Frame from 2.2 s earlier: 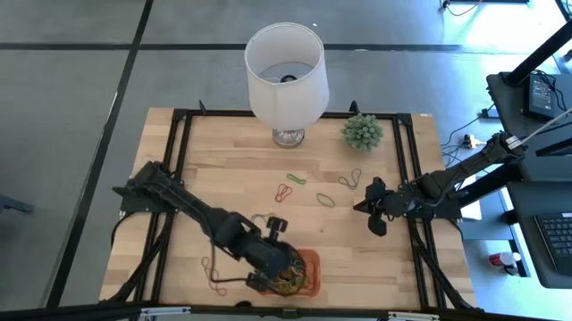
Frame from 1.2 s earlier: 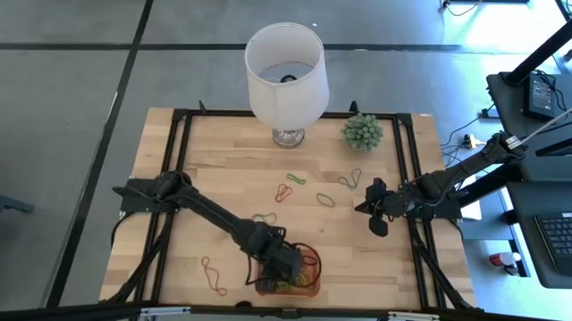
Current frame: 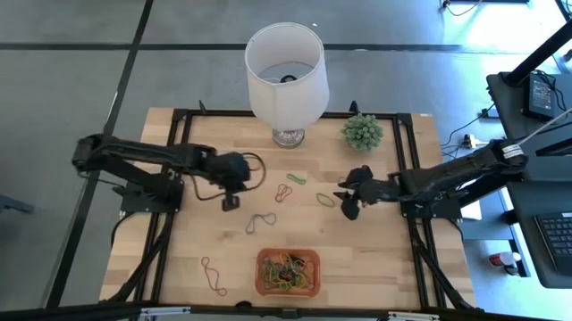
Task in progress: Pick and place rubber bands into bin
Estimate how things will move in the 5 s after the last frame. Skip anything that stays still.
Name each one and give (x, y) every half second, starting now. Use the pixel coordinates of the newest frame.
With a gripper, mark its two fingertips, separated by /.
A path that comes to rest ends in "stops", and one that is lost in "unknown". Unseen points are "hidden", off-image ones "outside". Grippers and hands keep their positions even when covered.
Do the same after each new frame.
light green rubber band: (325, 200) hidden hidden (310, 229) (281, 268) (277, 279) (282, 279) (285, 281) stops
robot's left gripper: (248, 191)/(248, 191) (232, 177)/(232, 177) (234, 174)/(234, 174) (234, 175)/(234, 175) (232, 176)/(232, 176) (232, 180)/(232, 181) (232, 187)/(232, 187) (219, 215)/(219, 215) (207, 243)/(207, 244) (205, 248)/(204, 256) (207, 256)/(206, 259)
robot's right gripper: (334, 194)/(338, 186) (325, 201)/(330, 195) (330, 203)/(331, 202) (319, 219)/(319, 219) (286, 267)/(286, 267) (293, 278)/(294, 276) (297, 278)/(302, 269) (321, 271)/(322, 270) (333, 282)/(333, 282) (343, 301)/(343, 301) (341, 305)/(341, 304)

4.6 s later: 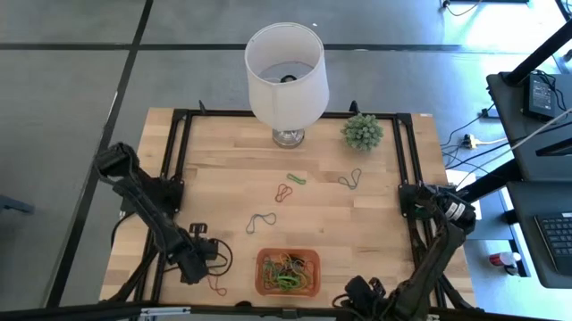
long red rubber band: (213, 276) (213, 276) hidden (249, 276) hidden hidden (276, 273) stops
robot's left gripper: (205, 252)/(204, 260) (206, 256)/(206, 257) (209, 255)/(209, 255) (243, 257)/(243, 257) (279, 265)/(279, 265) (281, 267)/(279, 269) (279, 251)/(274, 260) (262, 219)/(260, 223) (240, 199)/(240, 199) (230, 201)/(230, 201) (231, 200)/(231, 200)
robot's right gripper: (342, 303)/(342, 303) (341, 305)/(341, 304) (344, 307)/(344, 306) (344, 305)/(345, 305) (343, 305)/(343, 304) (343, 305)/(343, 305) (336, 295)/(336, 295) (316, 249)/(316, 249) (340, 193)/(343, 193) (347, 185)/(356, 187) (349, 186)/(357, 188)

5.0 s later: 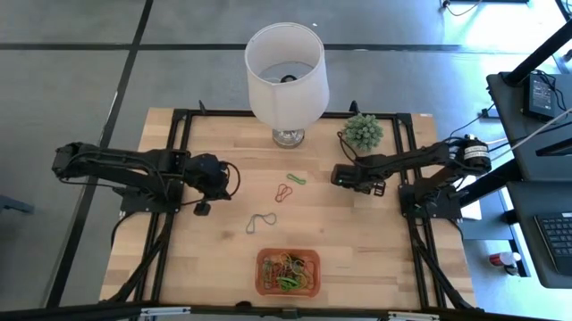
dark grey rubber band: hidden (338, 189) (327, 193) (307, 210) hidden hidden hidden hidden hidden hidden (295, 268)
robot's left gripper: (231, 200)/(231, 200) (232, 199)/(232, 199) (235, 199)/(235, 199) (235, 199)/(235, 199) (235, 199)/(235, 199) (235, 199)/(235, 199) (243, 197)/(243, 197) (271, 194)/(271, 195) (279, 188)/(280, 196) (280, 193)/(280, 197) (279, 196)/(279, 196)
robot's right gripper: (349, 186)/(357, 188) (349, 187)/(349, 187) (331, 187)/(331, 187) (306, 240)/(306, 240) (302, 278)/(302, 278) (307, 278)/(311, 276) (310, 275)/(317, 269) (303, 243)/(304, 242) (303, 249)/(304, 248) (304, 244)/(305, 244) (305, 242)/(305, 242)

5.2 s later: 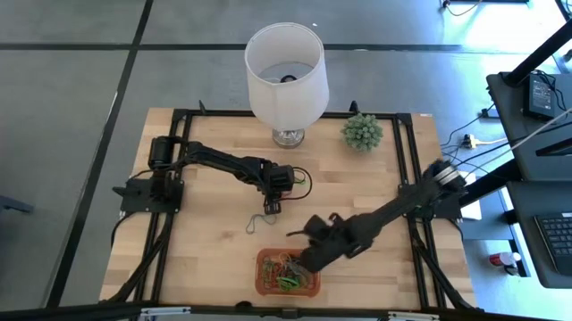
short red rubber band: (283, 193) (283, 193) hidden hidden (304, 240) hidden hidden (279, 271) stops
robot's left gripper: (279, 196)/(280, 197) (280, 196)/(280, 196) (292, 191)/(292, 191) (298, 210)/(298, 210) (301, 252)/(301, 252) (279, 275)/(279, 275) (271, 275)/(273, 278) (269, 256)/(273, 260) (272, 220)/(272, 220) (265, 206)/(265, 206) (252, 197)/(252, 197)
robot's right gripper: (309, 242)/(309, 242) (352, 222)/(352, 222) (364, 214)/(364, 214) (364, 214)/(364, 213) (367, 216)/(367, 215) (367, 216)/(367, 215) (367, 216)/(367, 216) (367, 216)/(367, 216) (355, 210)/(355, 209) (331, 196)/(333, 190) (303, 187)/(308, 178)

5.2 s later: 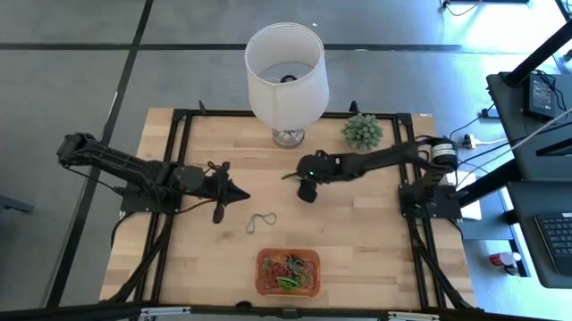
bright green rubber band: (296, 179) (296, 179) (297, 180) (291, 204) hidden hidden hidden hidden hidden (309, 275) (309, 275)
robot's left gripper: (251, 197)/(251, 197) (251, 194)/(251, 194) (251, 193)/(251, 193) (250, 196)/(250, 196) (249, 198)/(249, 198) (249, 198)/(249, 198) (249, 200)/(249, 200) (248, 202)/(248, 202) (255, 201)/(255, 201) (268, 206)/(268, 206) (261, 201)/(261, 203)
robot's right gripper: (299, 181)/(303, 172) (299, 184)/(301, 177) (298, 183)/(298, 183) (290, 191)/(290, 191) (295, 261)/(295, 261) (306, 274)/(307, 274) (303, 275)/(309, 268) (303, 273)/(310, 265) (301, 255)/(302, 254) (322, 241)/(322, 240) (337, 232)/(337, 232)

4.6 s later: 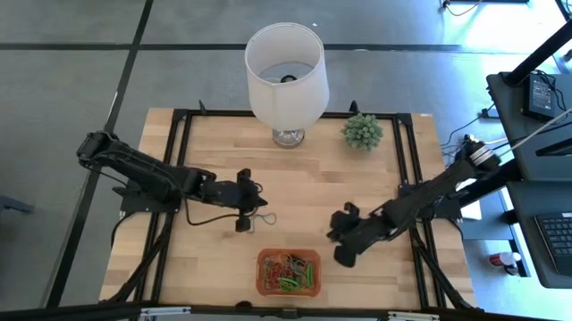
robot's left gripper: (268, 204)/(268, 204) (259, 201)/(260, 205) (259, 212)/(261, 219) (257, 226)/(257, 227) (257, 219)/(257, 219) (256, 211)/(259, 216) (256, 220)/(257, 221) (269, 220)/(269, 220) (301, 259)/(301, 259) (291, 271)/(291, 271) (283, 264)/(285, 269)
robot's right gripper: (326, 238)/(326, 237) (338, 232)/(338, 231) stops

